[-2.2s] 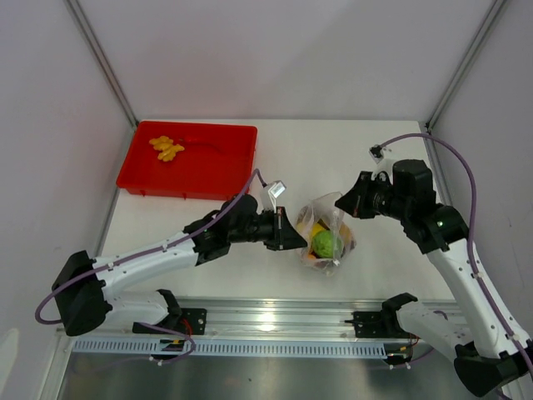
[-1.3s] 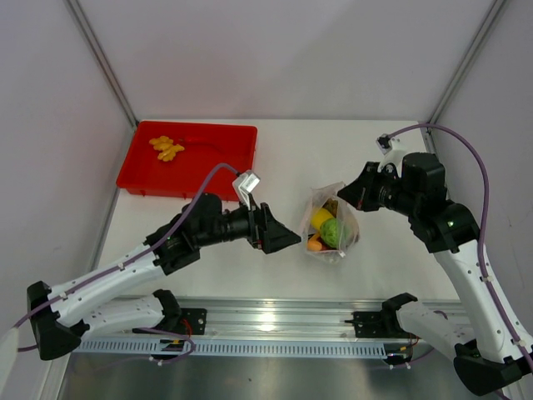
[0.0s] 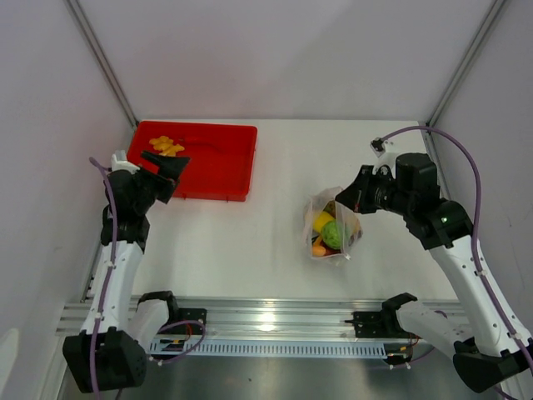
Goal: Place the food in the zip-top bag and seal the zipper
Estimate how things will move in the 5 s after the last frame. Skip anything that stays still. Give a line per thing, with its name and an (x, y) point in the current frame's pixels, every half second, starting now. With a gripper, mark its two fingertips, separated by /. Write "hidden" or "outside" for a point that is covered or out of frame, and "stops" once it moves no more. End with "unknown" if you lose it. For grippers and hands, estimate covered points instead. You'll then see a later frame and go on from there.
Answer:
yellow ginger root: (167, 148) (167, 148) (167, 148) (167, 148) (167, 148) (167, 148) (166, 145) (166, 144) (167, 143) (167, 141) (184, 143)
robot's left gripper: (179, 178)/(188, 158) (168, 169)/(167, 146) (153, 151)/(154, 126) (159, 164)/(164, 140) (162, 168)/(166, 145) (165, 161)/(166, 143) (167, 155)/(167, 147) (168, 157)/(168, 150) (170, 154)/(170, 149) (170, 150)/(170, 148) (170, 159)/(170, 158)
robot's right gripper: (337, 197)/(337, 197) (333, 193)/(333, 193) (329, 199)/(329, 199) stops

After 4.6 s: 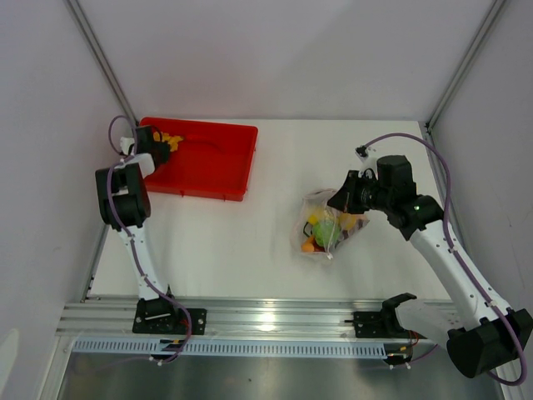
yellow ginger root: (167, 141) (187, 143) (213, 154) (266, 206) (297, 228) (318, 236) (322, 226) (325, 221) stops
robot's left gripper: (170, 151)/(170, 149) (169, 160)/(169, 158) (214, 166)/(214, 164) (254, 217)/(255, 217) (280, 248)/(281, 248) (298, 242)/(299, 242) (304, 229)/(305, 229) (309, 221)/(310, 220) (319, 217)/(320, 216) (311, 219)/(326, 209) (289, 223)/(306, 221)
robot's right gripper: (329, 202)/(329, 202) (328, 203)/(328, 203) (332, 199)/(332, 199) (337, 192)/(337, 192) (332, 195)/(332, 195) (334, 198)/(334, 198) (334, 204)/(334, 204) (330, 203)/(330, 203) (323, 203)/(323, 203) (325, 204)/(325, 204) (331, 202)/(331, 202)

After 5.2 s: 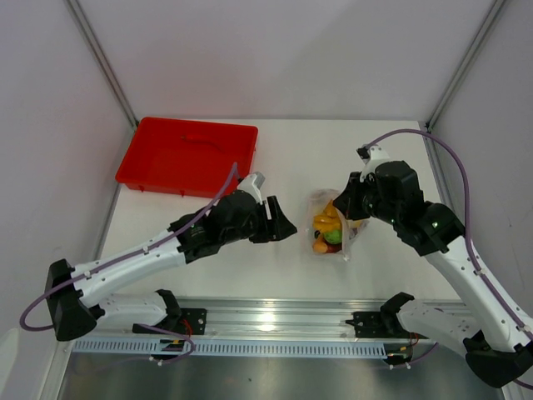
yellow ginger root: (328, 219) (330, 221) (331, 222) (328, 223) (323, 223) (319, 224) stops
robot's left gripper: (278, 231)/(295, 229) (292, 241)/(305, 240) (249, 202)/(269, 194) (212, 151)/(232, 131) (209, 159)/(216, 139) (222, 152)/(223, 134) (221, 154)/(221, 140) (223, 152)/(225, 140) (225, 135)/(226, 133) (220, 121)/(220, 121) (220, 138)/(220, 138)
robot's right gripper: (334, 202)/(334, 202) (337, 203)/(337, 203) (338, 204)/(338, 204) (336, 204)/(336, 204) (331, 207)/(331, 207) (328, 209)/(328, 209) stops

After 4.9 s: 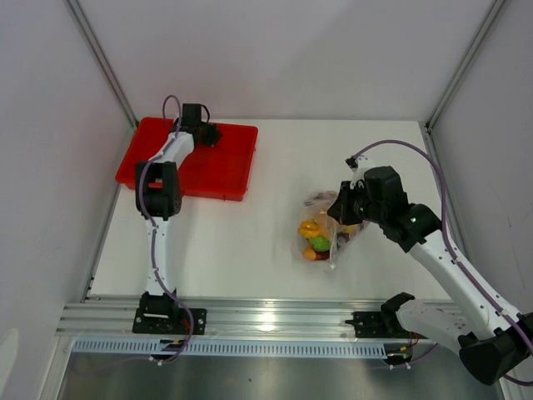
red chili pepper: (203, 140) (203, 140) (203, 140) (203, 140) (203, 140) (203, 139) (203, 139) (203, 141) (204, 147) (205, 154) (206, 160)
red plastic tray: (188, 158) (188, 158) (188, 158) (188, 158) (188, 158) (189, 156) (190, 155) (190, 155) (190, 159) (190, 165) (190, 172)
robot's left gripper: (221, 136)/(221, 136) (215, 138)/(215, 138) (216, 139)/(216, 139) (214, 143)/(214, 143) (217, 152)/(217, 152) (218, 121)/(218, 121) (223, 143)/(223, 143) (219, 156)/(219, 156) (212, 167)/(212, 167) (208, 192)/(208, 192) (204, 193)/(205, 192)

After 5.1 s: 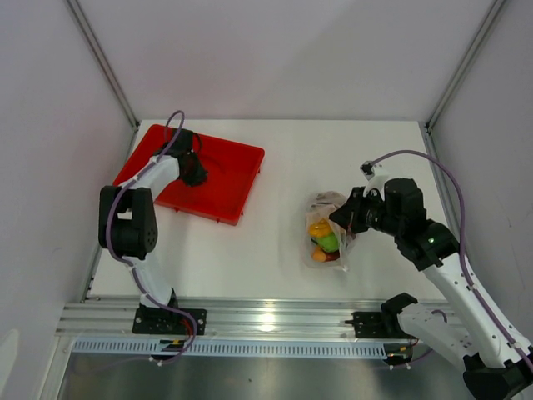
red chili pepper: (207, 161) (207, 161) (207, 161) (207, 161) (207, 161) (205, 162) (203, 162) (212, 161) (249, 182) (299, 236) (325, 259)
robot's left gripper: (203, 183)/(205, 182) (206, 148)/(213, 145) (204, 164)/(226, 157) (206, 176)/(228, 167) (206, 176)/(221, 169) (211, 174)/(216, 171) (212, 177)/(212, 177) (206, 169)/(206, 169) (260, 198)/(260, 198) (290, 272)/(290, 272) (315, 293)/(315, 293)
robot's right gripper: (331, 215)/(331, 215) (329, 213)/(329, 213) (330, 212)/(330, 212) (332, 216)/(332, 216) (333, 218)/(333, 218) (334, 217)/(334, 217) (334, 217)/(334, 217) (332, 217)/(332, 217) (332, 210)/(332, 210) stops

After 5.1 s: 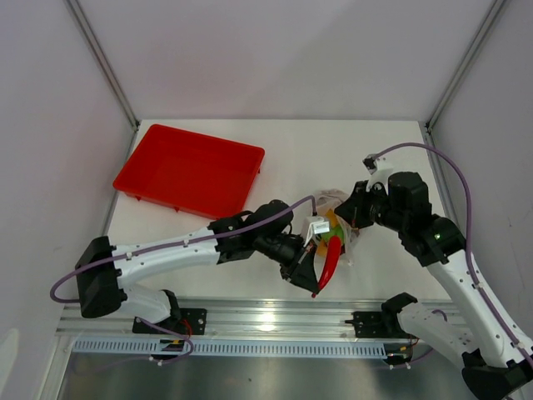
clear zip-top bag of food: (332, 228) (333, 230) (335, 229) (336, 228) (337, 229) (337, 231) (338, 233) (318, 226) (304, 221) (303, 220) (302, 216)
yellow ginger root: (327, 222) (327, 223) (327, 223) (327, 223) (328, 223) (328, 225) (328, 226) (312, 221) (300, 218) (299, 214) (299, 206)
red chili pepper: (330, 262) (332, 245) (332, 236) (332, 228) (333, 225) (333, 226) (334, 228) (319, 218) (308, 210) (304, 206) (299, 198)
robot's left gripper: (319, 290)/(319, 290) (323, 272)/(323, 272) (337, 245)/(337, 245) (326, 239)/(335, 240) (295, 215)/(317, 226) (292, 238)/(311, 247) (317, 238)/(317, 238) (306, 222)/(306, 222) (294, 215)/(294, 215) (291, 215)/(291, 215) (275, 203)/(286, 208)
robot's right gripper: (336, 209)/(336, 209) (336, 212)/(336, 212) (335, 212)/(335, 212) (335, 209)/(335, 209) (334, 207)/(334, 207) (335, 207)/(335, 207) (333, 212)/(333, 212) (330, 223)/(345, 216) (328, 240)/(336, 233) (332, 234)/(336, 232) (324, 216)/(324, 216)

